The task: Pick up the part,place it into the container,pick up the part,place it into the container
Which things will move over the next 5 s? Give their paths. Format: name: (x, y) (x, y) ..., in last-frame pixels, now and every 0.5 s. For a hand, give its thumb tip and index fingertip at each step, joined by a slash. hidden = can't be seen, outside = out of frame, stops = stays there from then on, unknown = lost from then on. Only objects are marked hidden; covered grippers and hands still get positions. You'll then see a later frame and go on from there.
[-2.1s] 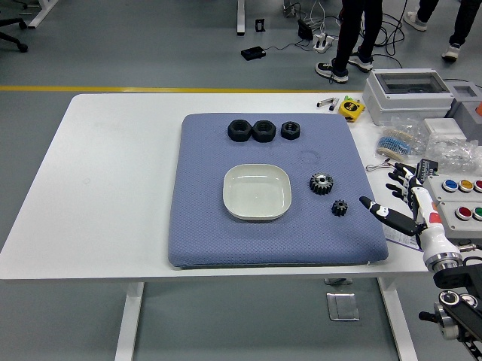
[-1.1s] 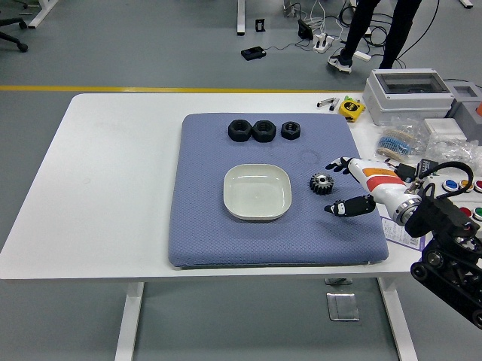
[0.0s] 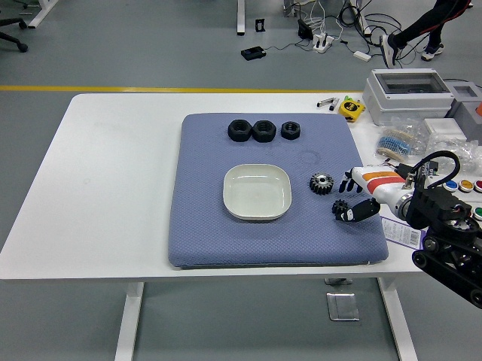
small black gear: (340, 208) (340, 208) (340, 207) (340, 206) (339, 205) (329, 201) (298, 197) (274, 214) (269, 217) stops
five-fingered robot hand: (336, 217)/(340, 190) (334, 218)/(341, 195) (335, 215)/(343, 197) (333, 212)/(345, 200) (329, 208)/(346, 200) (317, 203)/(336, 196) (285, 192)/(304, 183) (255, 181)/(270, 165) (269, 170)/(283, 152) (301, 181)/(309, 157) (313, 190)/(316, 160)

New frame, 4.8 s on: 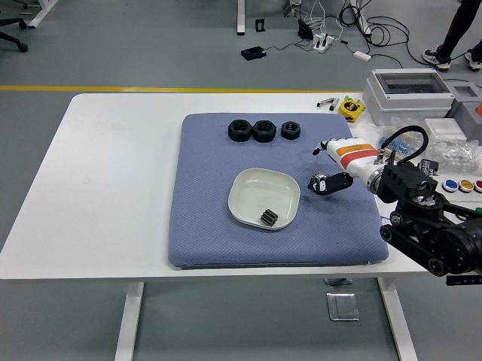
large metal gear: (321, 183) (321, 183) (320, 186) (319, 188) (321, 190) (324, 186) (327, 177) (304, 174) (272, 178) (258, 186) (253, 194)
five-fingered robot hand: (310, 187)/(313, 153) (318, 196)/(321, 170) (318, 201)/(322, 178) (318, 199)/(324, 179) (318, 201)/(326, 180) (319, 195)/(329, 177) (322, 186)/(334, 168) (299, 184)/(311, 164) (268, 188)/(279, 167) (258, 190)/(267, 164) (269, 178)/(275, 140)

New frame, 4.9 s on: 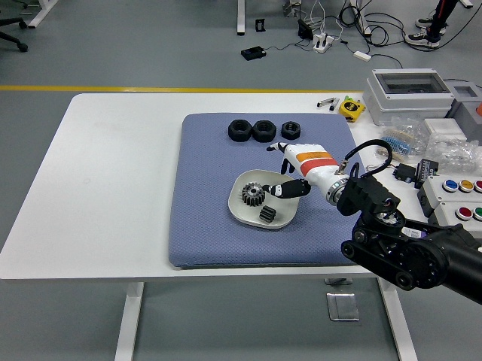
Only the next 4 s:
five-fingered robot hand: (263, 187)/(267, 149) (293, 141)/(306, 107) (333, 124)/(347, 102) (371, 158)/(378, 150) (377, 184)/(383, 178) stops

